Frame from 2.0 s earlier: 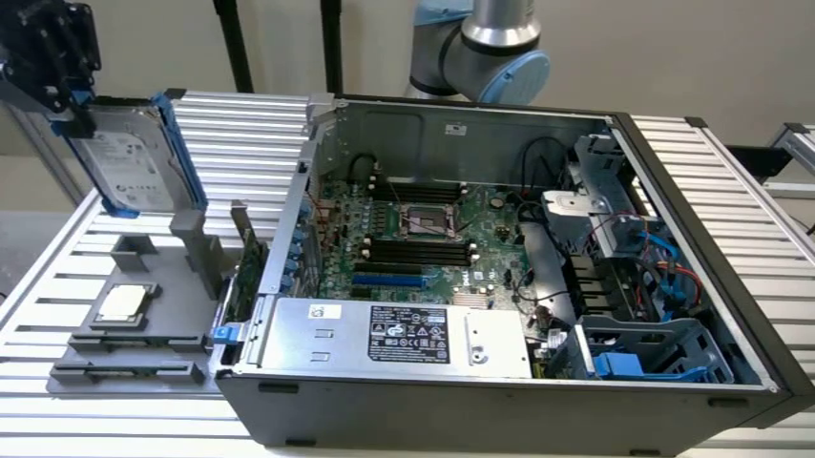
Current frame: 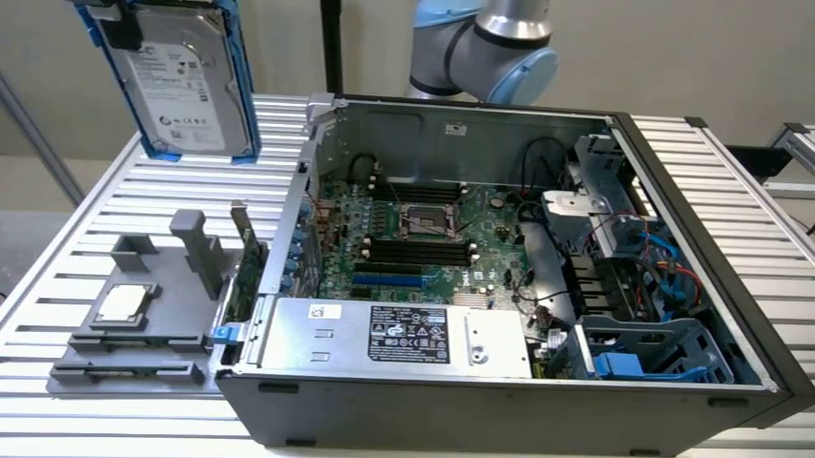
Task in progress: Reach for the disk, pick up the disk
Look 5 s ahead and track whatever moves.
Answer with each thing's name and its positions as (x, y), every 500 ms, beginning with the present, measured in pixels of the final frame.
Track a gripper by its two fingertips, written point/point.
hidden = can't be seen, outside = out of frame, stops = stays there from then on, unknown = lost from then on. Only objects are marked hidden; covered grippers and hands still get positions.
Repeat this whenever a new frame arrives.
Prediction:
hard disk in blue caddy: (178, 79) (198, 83) (218, 87) (238, 91) (258, 95) (283, 101) (310, 107) (340, 114) (371, 120) (401, 125) (432, 130)
black robot gripper: (125, 48)/(130, 42) (148, 52)/(152, 45) (170, 56)/(175, 49) (193, 59)/(197, 52) (216, 63)/(220, 55) (241, 69)/(244, 62) (268, 77)/(271, 69) (297, 84)/(300, 75) (329, 89)/(331, 81) (360, 95)/(362, 86) (392, 100)/(393, 91)

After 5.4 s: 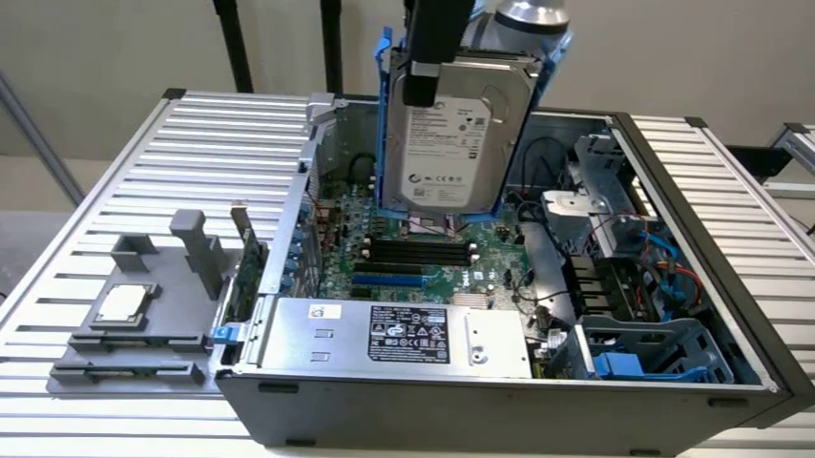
hard disk in blue caddy: (456, 134) (490, 139) (522, 145) (554, 151) (583, 160) (612, 169) (640, 178) (669, 188) (694, 205) (717, 220) (738, 235)
black robot gripper: (418, 104)/(418, 95) (451, 111)/(450, 102) (485, 117)/(483, 108) (518, 122)/(514, 113) (551, 131)/(546, 122) (584, 140)/(578, 131) (617, 149)/(610, 139) (649, 159)/(641, 149) (676, 174)/(669, 164) (704, 191)/(696, 180) (729, 206)/(720, 194)

